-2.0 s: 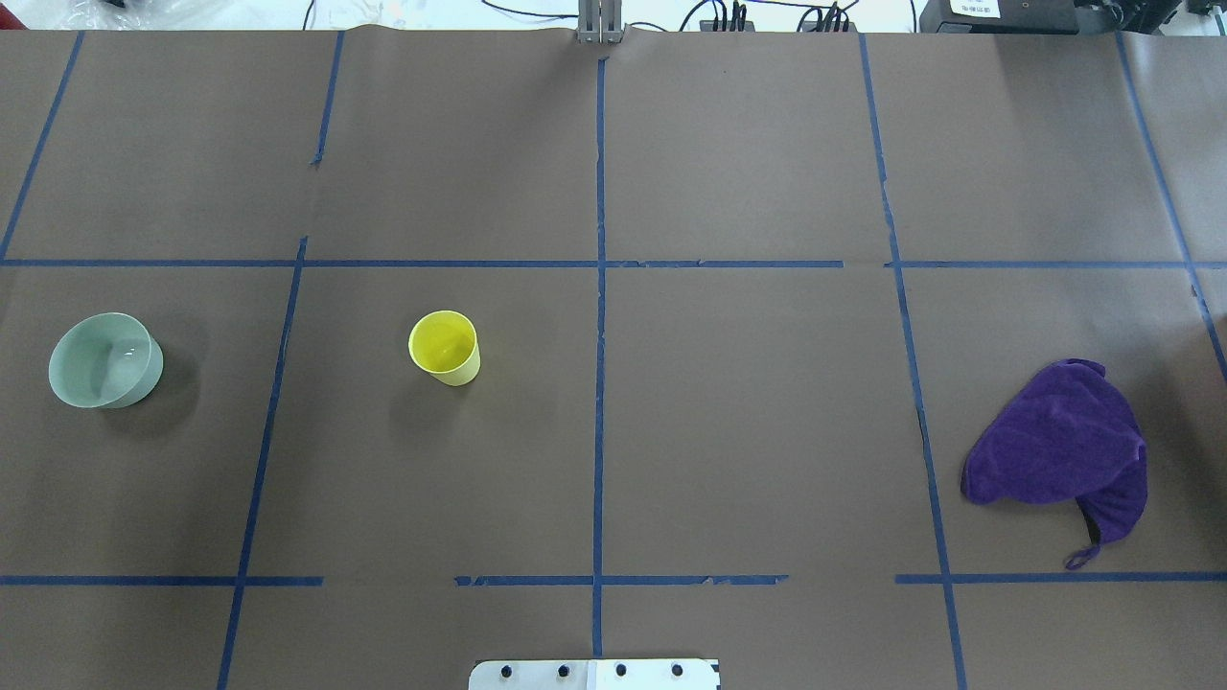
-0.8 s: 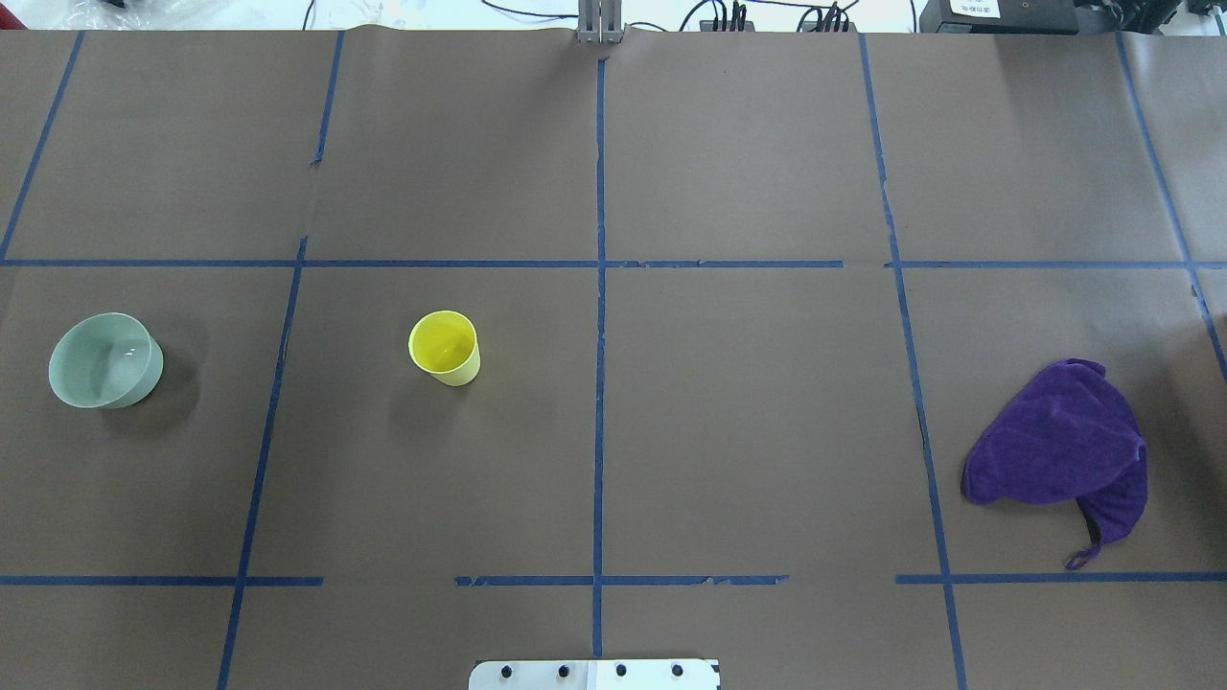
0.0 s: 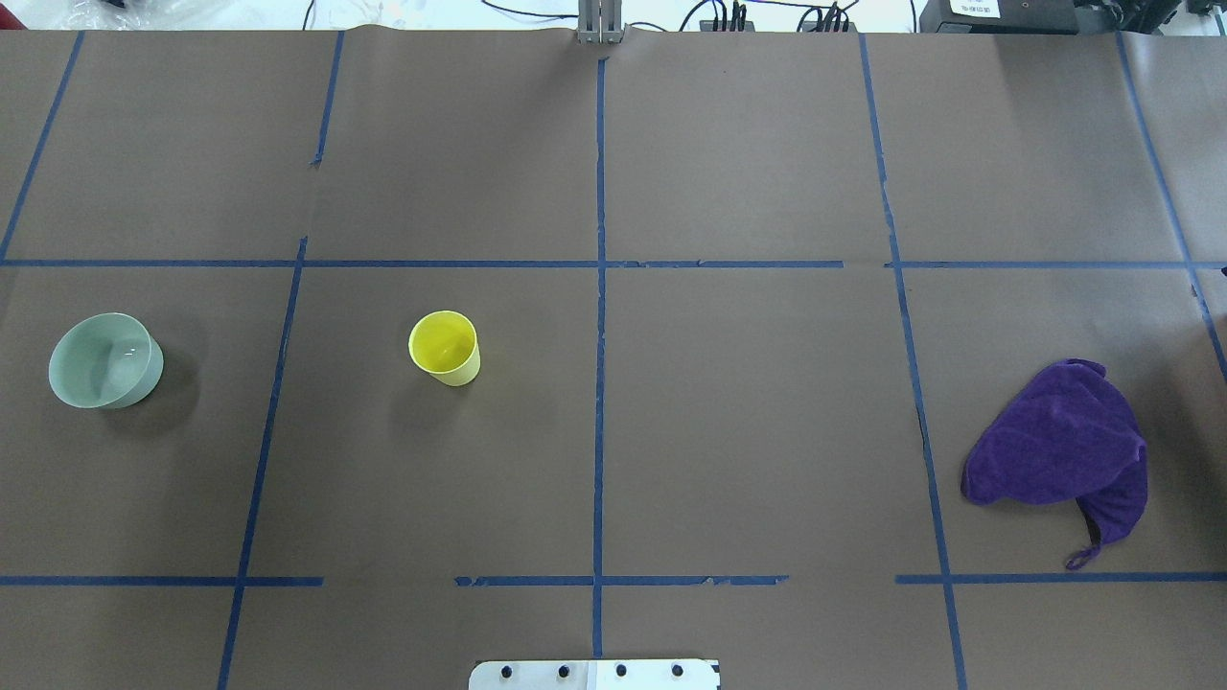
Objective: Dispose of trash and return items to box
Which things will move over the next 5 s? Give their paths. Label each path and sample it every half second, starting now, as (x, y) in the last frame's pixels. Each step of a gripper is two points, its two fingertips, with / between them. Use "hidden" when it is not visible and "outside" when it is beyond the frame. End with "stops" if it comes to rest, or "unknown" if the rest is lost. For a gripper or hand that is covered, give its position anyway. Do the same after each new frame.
yellow cup: (445, 347) (445, 347) (445, 347) (445, 347) (445, 347) (441, 331) (435, 298) (367, 249) hidden hidden hidden
left gripper: outside (206, 306)/(200, 323) (382, 320)/(377, 341) (447, 325)/(441, 346) (455, 335)/(451, 356) (445, 326)/(441, 346) (426, 292)/(422, 308) (353, 246)/(349, 262) outside outside outside
right gripper: outside (1215, 271)/(1221, 281) (1211, 272)/(1218, 283) (1205, 276)/(1212, 287) (1200, 280)/(1208, 292) (1194, 284)/(1203, 295) (1186, 288)/(1196, 300) (1171, 296)/(1181, 309) (1130, 296)/(1140, 309) (1073, 296)/(1081, 309) (1044, 307)/(1053, 321)

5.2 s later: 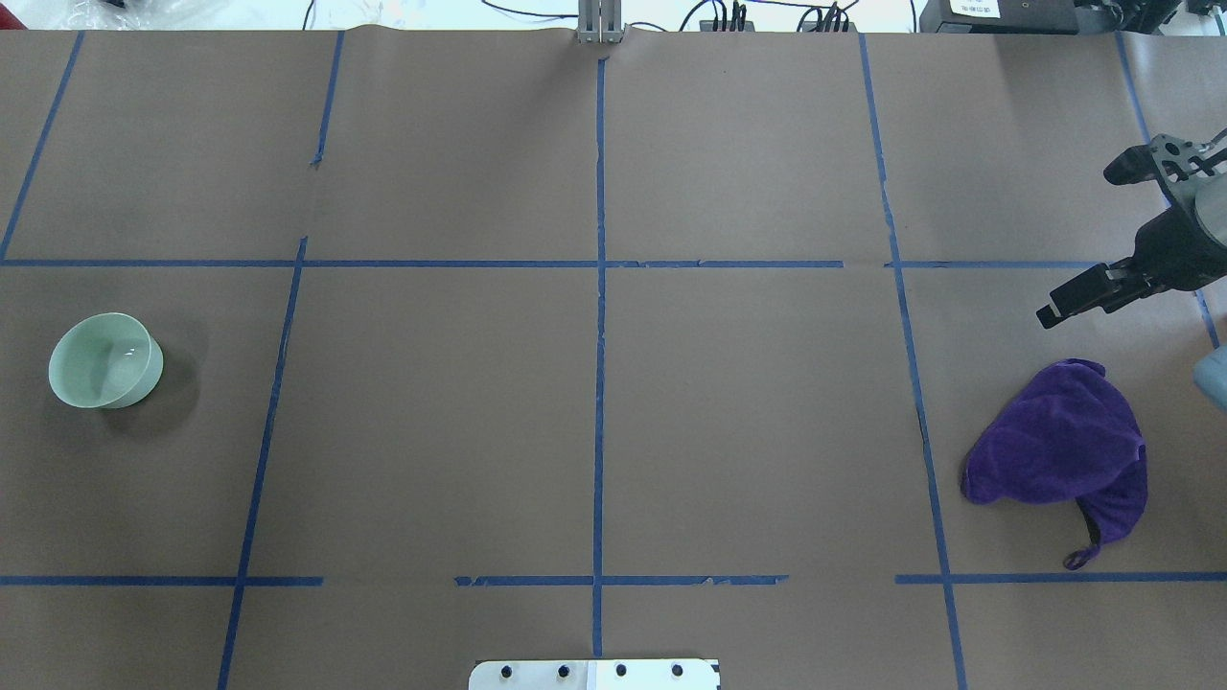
purple cloth: (1062, 450) (1062, 450) (1062, 450) (1062, 450) (1062, 450) (1064, 449) (1117, 384) hidden hidden hidden hidden
left gripper: outside outside outside outside outside outside outside outside (34, 333)/(31, 347) (48, 341)/(44, 354) (64, 349)/(61, 362)
right gripper: (1037, 312)/(1047, 328) (1053, 355)/(1062, 369) (1071, 404)/(1080, 417) (1087, 446)/(1095, 460) (1090, 453)/(1098, 470) (1108, 434)/(1114, 449) outside outside outside outside outside

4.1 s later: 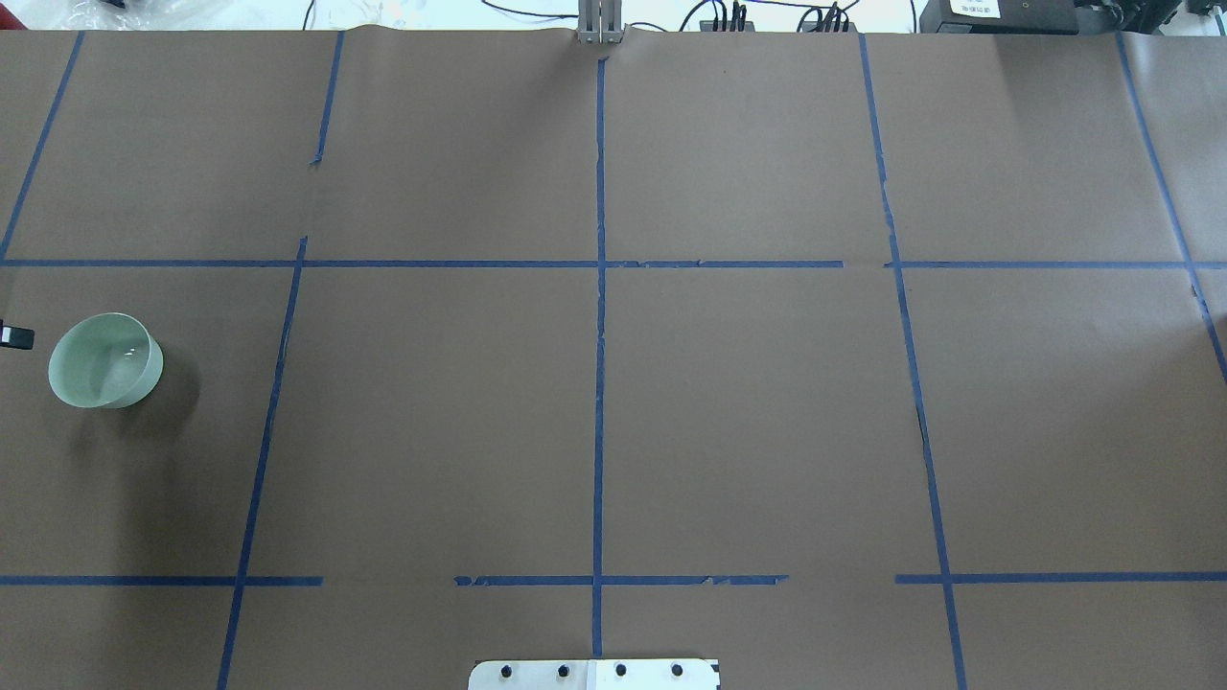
left gripper: (34, 333)/(31, 347) (51, 342)/(47, 355) (67, 351)/(64, 363) (83, 359)/(81, 371) outside outside outside outside outside outside outside

